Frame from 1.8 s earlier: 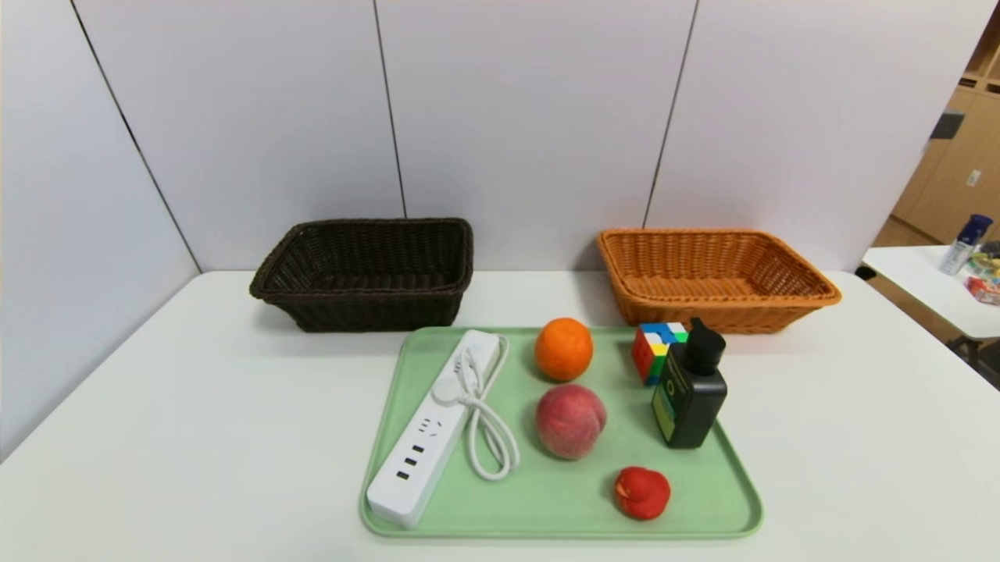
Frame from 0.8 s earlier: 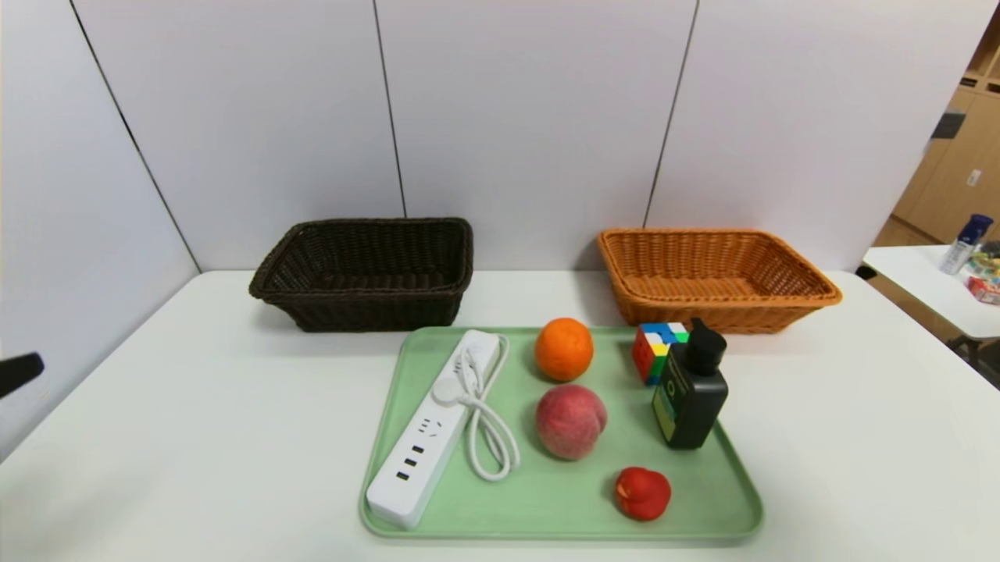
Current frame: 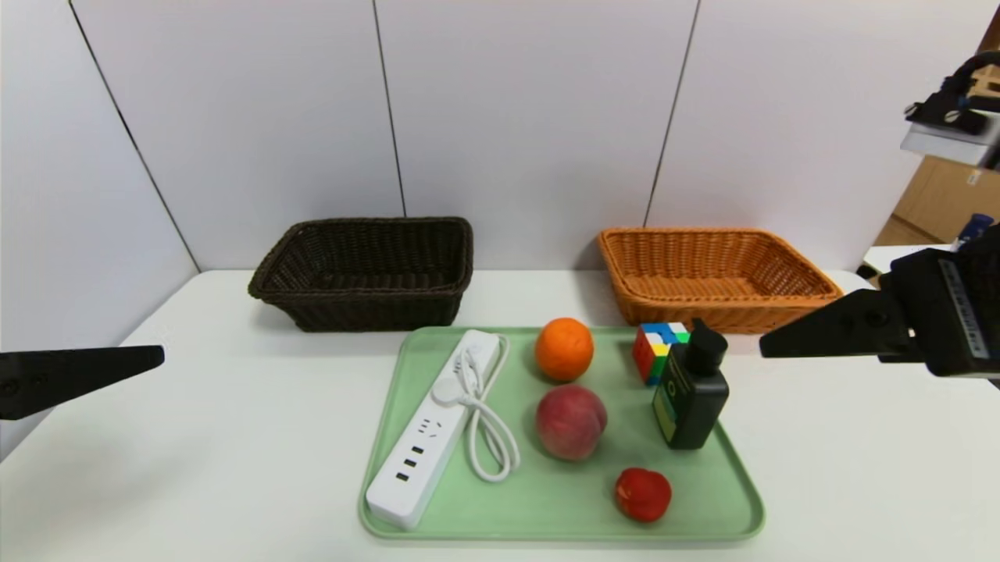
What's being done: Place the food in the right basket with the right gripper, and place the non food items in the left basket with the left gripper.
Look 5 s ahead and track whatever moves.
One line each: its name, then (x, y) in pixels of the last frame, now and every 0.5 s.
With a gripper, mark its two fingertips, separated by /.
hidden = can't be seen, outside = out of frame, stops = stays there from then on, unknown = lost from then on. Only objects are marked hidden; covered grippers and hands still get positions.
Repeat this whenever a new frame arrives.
black pump bottle: (689, 390) (689, 390) (689, 390) (689, 390) (689, 390) (689, 390) (689, 390) (689, 390) (691, 395) (712, 371) (681, 204)
robot's left gripper: (49, 356)/(142, 349) (52, 372)/(145, 361) (47, 389)/(140, 380) (37, 407)/(130, 400) (34, 420)/(125, 416) (37, 429)/(129, 425) (38, 433)/(130, 430) (35, 441)/(127, 438) (33, 447)/(124, 446) stops
robot's right gripper: (792, 355)/(905, 357) (701, 374)/(825, 390) (713, 434)/(841, 435) (666, 424)/(769, 427) (653, 399)/(749, 406) (637, 399)/(728, 405) (640, 396)/(731, 403) (646, 393)/(717, 399) (669, 407)/(701, 409) (691, 397)/(726, 400) (677, 242)/(708, 248)

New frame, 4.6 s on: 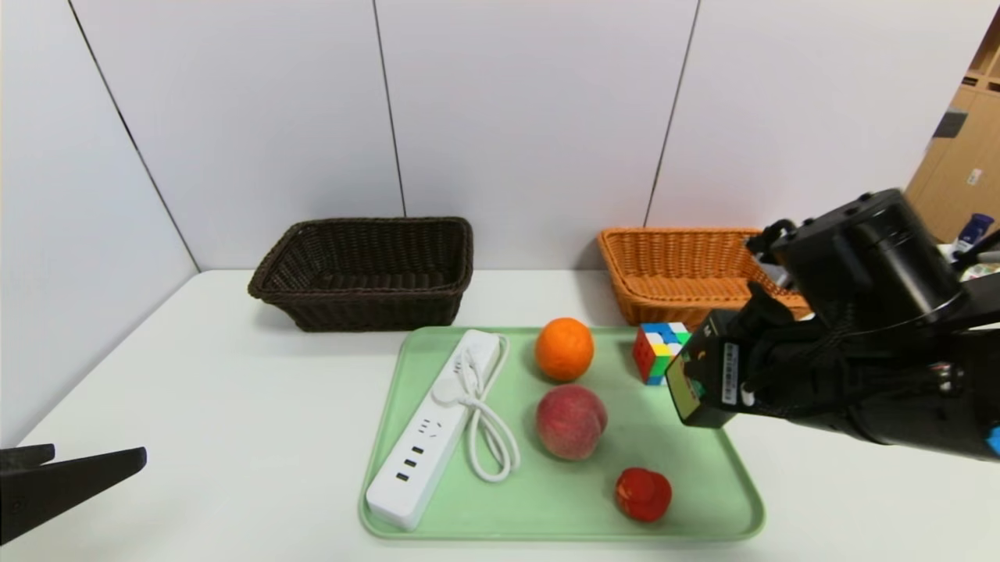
black pump bottle: (719, 362) (664, 175) (491, 128) (425, 200) (425, 245) (416, 252) (407, 259) stops
robot's left gripper: (33, 454)/(124, 454) (38, 448)/(130, 446) (37, 451)/(132, 446) (9, 472)/(112, 468) (12, 492)/(114, 489) (13, 493)/(116, 490) (13, 460)/(115, 455) (21, 451)/(119, 444) (32, 461)/(127, 456) (38, 473)/(134, 468) (43, 477)/(138, 474)
robot's right gripper: (699, 383)/(734, 387) (648, 197)/(677, 204) (480, 132)/(508, 138) (410, 208)/(434, 206) (412, 247)/(436, 244) (402, 245)/(449, 239) (427, 128)/(499, 135) (537, 263)/(624, 270) (570, 374)/(667, 375) (550, 401)/(640, 399) (540, 415)/(626, 411)

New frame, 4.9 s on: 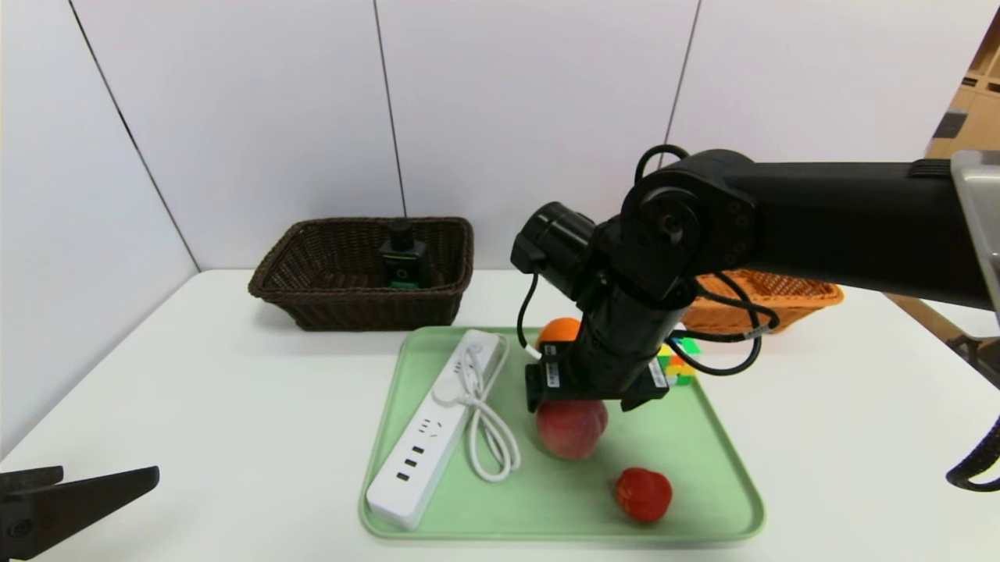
pink peach: (570, 421) (570, 421) (572, 420) (579, 394) (618, 255) (669, 197) (663, 243) (647, 268) hidden hidden hidden
robot's left gripper: (42, 477)/(138, 473) (44, 481)/(140, 478) (46, 483)/(141, 480) (45, 486)/(140, 483) (46, 492)/(141, 490) (42, 491)/(137, 488) (39, 490)/(134, 487) (36, 492)/(130, 490) (33, 497)/(128, 497) (29, 507)/(122, 508) (29, 512)/(122, 513)
robot's right gripper: (541, 413)/(627, 409) (538, 426)/(622, 420) (544, 426)/(602, 422) (545, 418)/(603, 416) (574, 265)/(631, 284) (657, 163)/(697, 186) (648, 235)/(684, 251) (644, 242)/(691, 262) (625, 153)/(689, 176) (584, 276)/(676, 285) (544, 329)/(630, 325)

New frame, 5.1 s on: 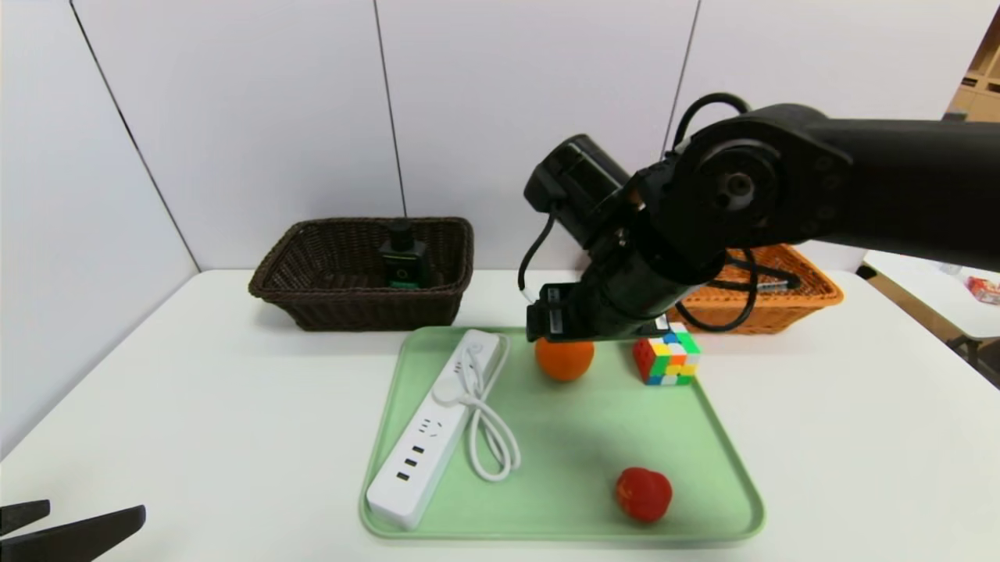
orange fruit: (564, 350) (564, 350) (564, 350) (564, 350) (564, 350) (561, 348) (572, 318) (612, 205) (728, 188) (745, 243) (740, 269)
robot's left gripper: (29, 511)/(122, 513) (32, 520)/(126, 522) (34, 521)/(127, 524) (35, 524)/(129, 527) (37, 526)/(131, 528) (38, 531)/(131, 534) stops
robot's right gripper: (541, 339)/(624, 333) (533, 353)/(610, 345) (530, 342)/(604, 339) (529, 348)/(600, 346) (530, 353)/(600, 352) (533, 354)/(593, 353) (535, 349)/(583, 349) (544, 236)/(596, 243) (699, 159)/(753, 168) (727, 244)/(774, 256) (705, 256)/(756, 269)

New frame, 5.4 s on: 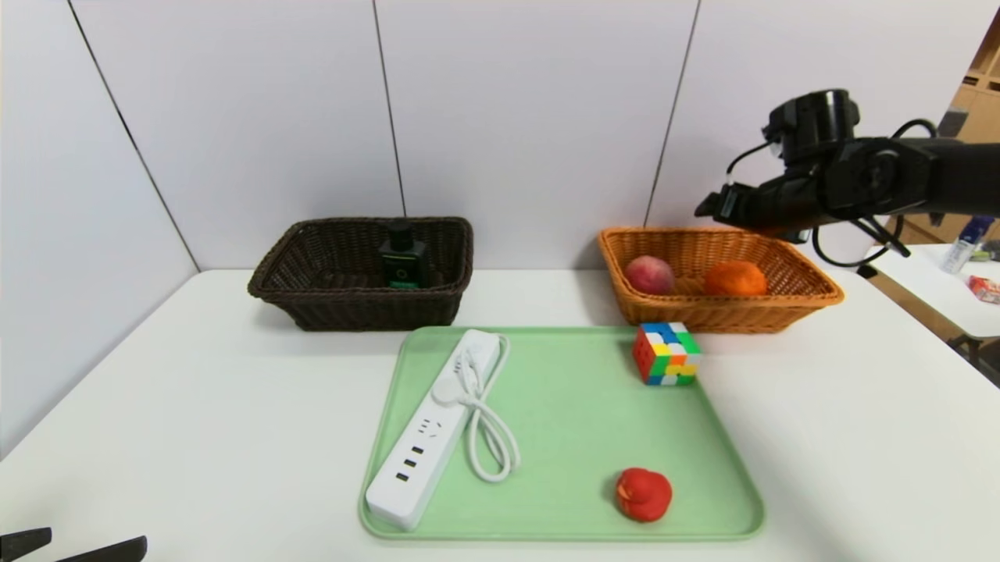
robot's left gripper: (33, 538)/(125, 544) (24, 514)/(116, 515) (53, 419)/(142, 403) (213, 337)/(295, 309) (395, 354)/(473, 387) (533, 395)/(589, 476) (587, 427)/(641, 514) (604, 440)/(659, 529) (624, 448)/(683, 541) (631, 450)/(690, 540) (629, 456)/(687, 545)
robot's right gripper: (704, 226)/(763, 242) (732, 157)/(808, 182) (747, 138)/(815, 191) (759, 262)/(858, 282) (765, 281)/(866, 300) (751, 255)/(846, 278) (746, 313)/(836, 302) (734, 321)/(819, 311) (737, 320)/(822, 312) (742, 320)/(828, 313) (746, 320)/(831, 313)

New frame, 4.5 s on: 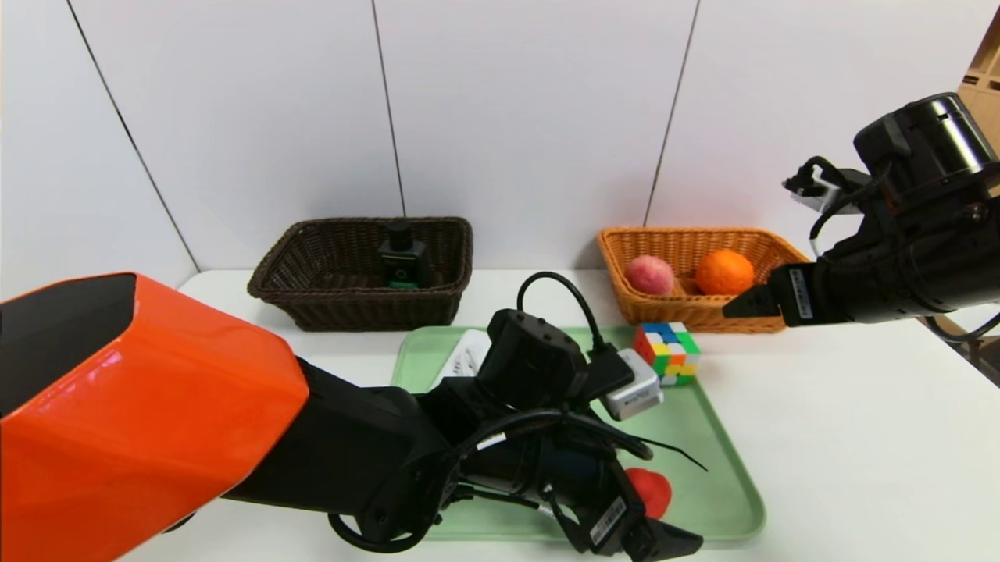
small red toy: (642, 493) (642, 493) (642, 493) (649, 502) (652, 494) (657, 451) (603, 287) (428, 167) (333, 179) (322, 217) (330, 243)
robot's left gripper: (631, 449)/(690, 539) (629, 456)/(687, 545) (629, 462)/(683, 546) (644, 482)/(664, 513) (653, 481)/(663, 495) (657, 435)/(667, 447) (630, 276)/(642, 279) (407, 142)/(417, 139) (309, 165)/(319, 162) (316, 221)/(325, 219) (324, 239)/(332, 237)

